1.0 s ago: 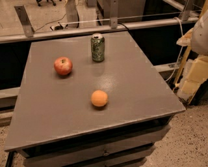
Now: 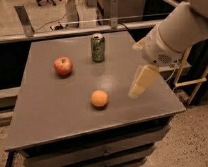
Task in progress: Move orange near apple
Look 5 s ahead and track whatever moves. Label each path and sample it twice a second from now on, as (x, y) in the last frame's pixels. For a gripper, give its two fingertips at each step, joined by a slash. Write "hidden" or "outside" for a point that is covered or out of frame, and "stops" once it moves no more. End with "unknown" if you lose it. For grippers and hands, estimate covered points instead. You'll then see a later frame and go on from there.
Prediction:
orange: (99, 98) (99, 98) (99, 98) (99, 98) (99, 98) (99, 98) (99, 98) (99, 98) (99, 98) (99, 95) (96, 91)
robot gripper: (132, 96)/(133, 47) (123, 96)/(125, 49) (119, 105)/(122, 60) (113, 112)/(116, 69) (111, 113)/(116, 71) (107, 115)/(112, 74) (102, 117)/(109, 78) (99, 117)/(106, 81) (97, 113)/(103, 83) (95, 106)/(100, 86) (91, 100)/(95, 84)

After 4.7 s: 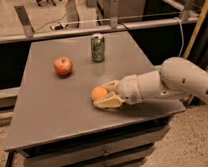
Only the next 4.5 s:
orange: (99, 95) (94, 89) (89, 84) (84, 80) (81, 78) (78, 77) (76, 76) (75, 75) stops
robot gripper: (95, 103)/(99, 87) (90, 98)/(93, 82) (84, 92)/(88, 77) (80, 88)/(84, 74) (76, 85)/(81, 72) (72, 83)/(78, 71) (70, 82)/(81, 65) (70, 82)/(87, 57) (70, 82)/(93, 50) (82, 75)/(106, 41)

